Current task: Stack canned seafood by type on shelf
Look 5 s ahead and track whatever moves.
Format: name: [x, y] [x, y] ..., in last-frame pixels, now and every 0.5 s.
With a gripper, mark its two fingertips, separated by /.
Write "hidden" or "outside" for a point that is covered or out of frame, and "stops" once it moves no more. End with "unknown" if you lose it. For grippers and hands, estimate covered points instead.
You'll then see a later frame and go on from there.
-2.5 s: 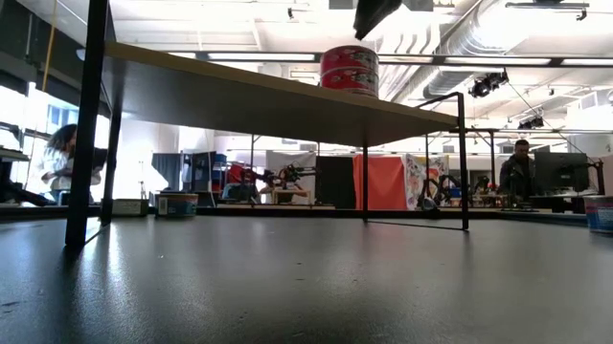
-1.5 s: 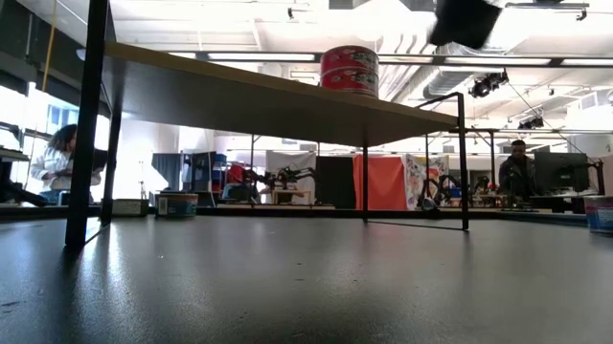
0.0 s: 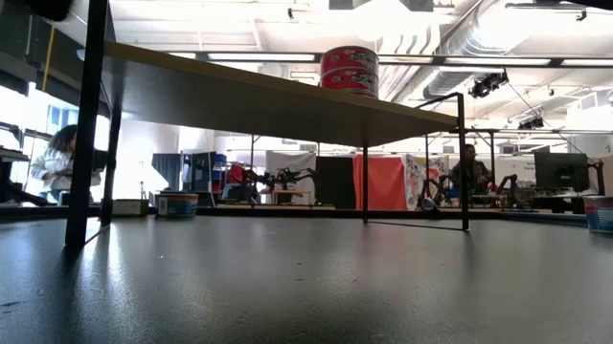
red tuna can: hidden hidden [542, 241] [542, 241] [542, 241] [541, 240] [540, 240] [539, 239] [542, 199] [518, 177] [485, 183]
left gripper: outside outside [548, 198]/[557, 194] [530, 198]/[543, 192] [500, 198]/[518, 188] [482, 205]/[500, 195] [472, 218]/[488, 208] [462, 231]/[476, 222] [460, 262]/[474, 252] [444, 257]/[458, 245] [395, 184]/[408, 174]
right gripper: outside outside outside outside [601, 225]/[611, 225] [594, 226]/[607, 226] [582, 230]/[599, 230] [570, 233]/[592, 233] [565, 197]/[592, 197] outside outside

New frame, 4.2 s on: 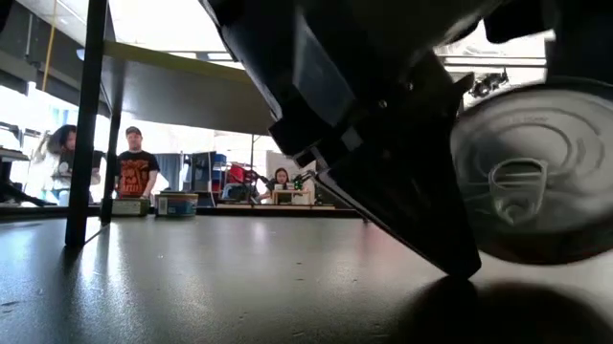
red tuna can: [544, 173] [501, 180] [488, 183] [491, 183] [490, 183] [489, 183] [489, 183] [495, 184] hidden hidden hidden
left gripper: [462, 279]/[476, 268] [432, 242]/[445, 231] [346, 98]/[358, 92] outside outside outside outside outside outside outside outside
right gripper: [565, 172]/[594, 172] outside outside outside outside [523, 101]/[527, 62] [477, 108]/[513, 104] [454, 147]/[513, 148] outside outside outside

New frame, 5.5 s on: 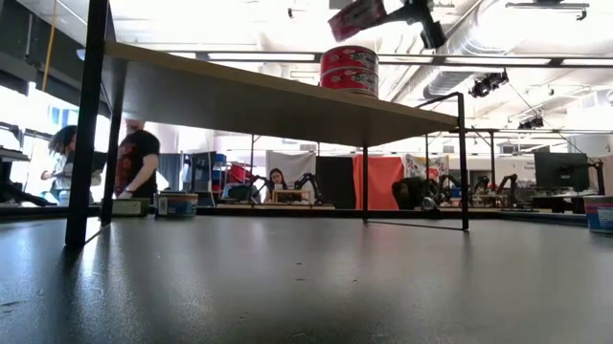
red tuna can: [357, 18] [339, 39] [342, 41] [342, 41] [343, 41] [342, 40] [346, 41] stops
right gripper: [358, 1]/[362, 30] [346, 16]/[351, 44] [348, 20]/[355, 45] [348, 20]/[356, 45] [351, 20]/[360, 46] [338, 21]/[364, 49] [346, 21]/[372, 51] [352, 17]/[374, 50] [360, 11]/[380, 46] [378, 2]/[396, 34] [418, 0]/[428, 18]

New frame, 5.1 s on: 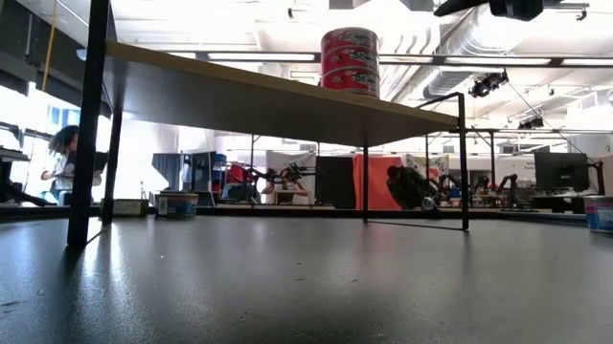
red tuna can: [350, 44] [350, 44] [350, 44] [350, 45] [351, 49] [357, 53] stops
red tuna can: [350, 62] [350, 62] [350, 62] [350, 63] [351, 67] [357, 71] stops
red tuna can: [350, 82] [350, 82] [350, 82] [351, 83] [352, 86] [357, 89] stops
right gripper: [426, 0]/[434, 14] [366, 45]/[373, 48] [314, 85]/[321, 78] [334, 90]/[342, 86] [342, 93]/[350, 90] [347, 94]/[354, 91] [346, 82]/[351, 78] [329, 33]/[326, 27] outside outside outside

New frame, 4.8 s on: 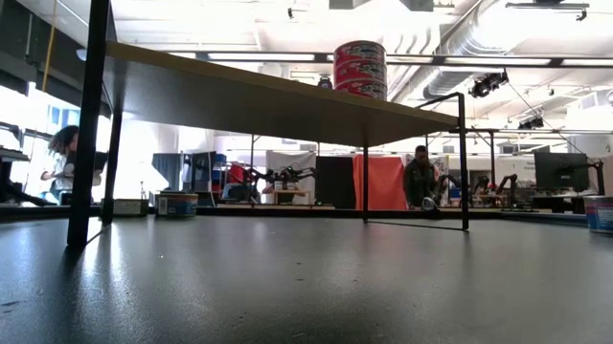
blue Wild Planet salmon can: hidden hidden hidden hidden hidden hidden hidden [447, 224] [430, 223] [420, 223] [419, 223]
left gripper: outside outside outside outside outside outside [319, 7]/[327, 3] [272, 28]/[280, 25] [303, 81]/[315, 72] [354, 148]/[367, 135] [354, 161]/[368, 149]
right gripper: outside outside outside outside outside outside outside [439, 196]/[454, 203] [478, 155]/[491, 161] [500, 182]/[513, 188] [487, 214]/[503, 221]

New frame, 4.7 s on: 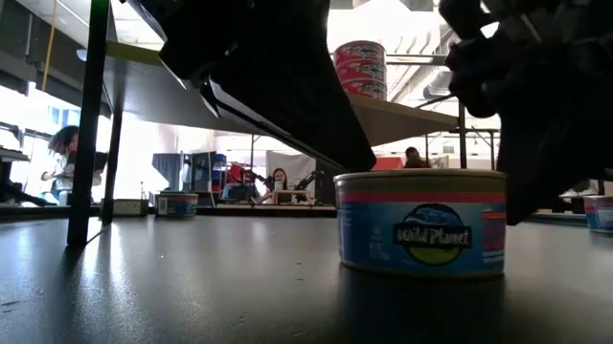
blue Wild Planet salmon can: [421, 224] [418, 223] [395, 221] [389, 188] [411, 178] [420, 179] [435, 181] [449, 183] [440, 161] [407, 58] [343, 1]
left gripper: [360, 176]/[374, 162] [351, 151]/[364, 140] [341, 182]/[354, 170] [324, 183]/[336, 166] [320, 265]/[332, 252] [235, 174]/[248, 161] outside outside outside outside outside
right gripper: [498, 218]/[511, 225] [479, 212]/[498, 219] [452, 191]/[468, 200] [441, 111]/[454, 120] [408, 62]/[416, 70] outside outside [401, 119]/[517, 100] [405, 140]/[516, 142] [378, 29]/[436, 23] outside

